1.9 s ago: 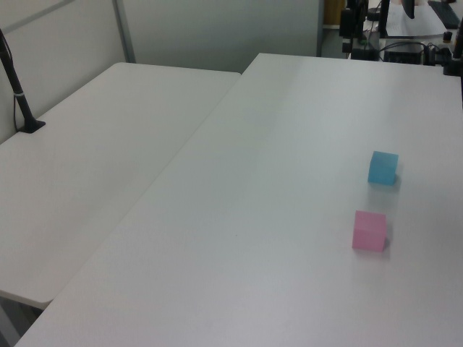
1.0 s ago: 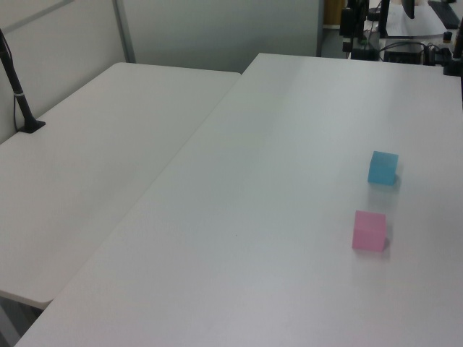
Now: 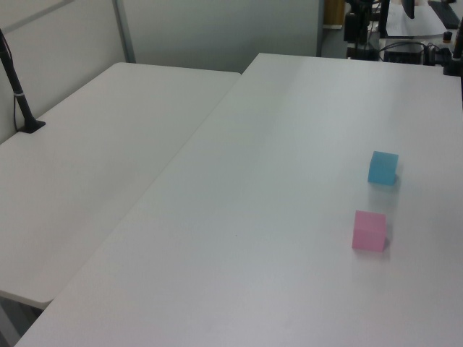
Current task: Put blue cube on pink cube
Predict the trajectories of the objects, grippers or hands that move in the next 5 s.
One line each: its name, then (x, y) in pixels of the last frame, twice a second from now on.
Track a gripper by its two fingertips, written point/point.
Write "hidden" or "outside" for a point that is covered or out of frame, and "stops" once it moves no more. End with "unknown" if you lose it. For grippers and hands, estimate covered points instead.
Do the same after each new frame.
blue cube: (383, 168) (383, 168) (383, 168) (383, 168) (383, 168) (383, 168) (383, 168) (383, 166) (383, 145) (377, 96) (375, 95)
gripper: (361, 44)/(352, 58) (404, 61)/(399, 77) (404, 86)/(400, 103) (397, 121)/(394, 139) (392, 141)/(388, 159) (388, 152)/(385, 170) (388, 164)/(385, 179) (387, 166)/(385, 178) (388, 143)/(385, 154) (382, 92)/(379, 103) (379, 93)/(377, 104)

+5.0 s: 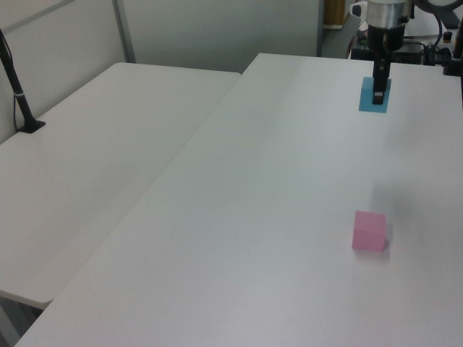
blue cube: (375, 95) (375, 113) (382, 132) (382, 161) (376, 192) (373, 202) (374, 206) (373, 209) stops
gripper: (379, 93)/(377, 104) (378, 111)/(378, 123) (385, 127)/(384, 141) (387, 158)/(385, 172) (382, 187)/(380, 202) (377, 197)/(375, 212) (379, 201)/(379, 217) (376, 205)/(376, 221) (377, 198)/(378, 223) (379, 194)/(379, 220) (389, 157)/(389, 182)

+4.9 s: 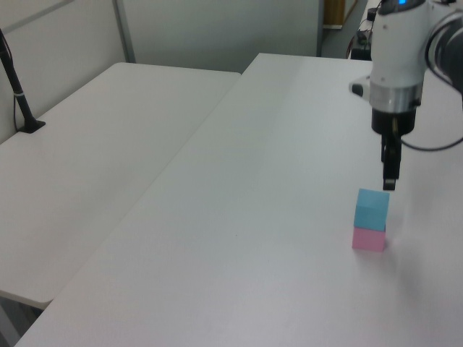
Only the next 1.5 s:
gripper: (388, 164)/(389, 189) (381, 89)/(379, 107) (351, 52)/(343, 66) (333, 54)/(323, 68)

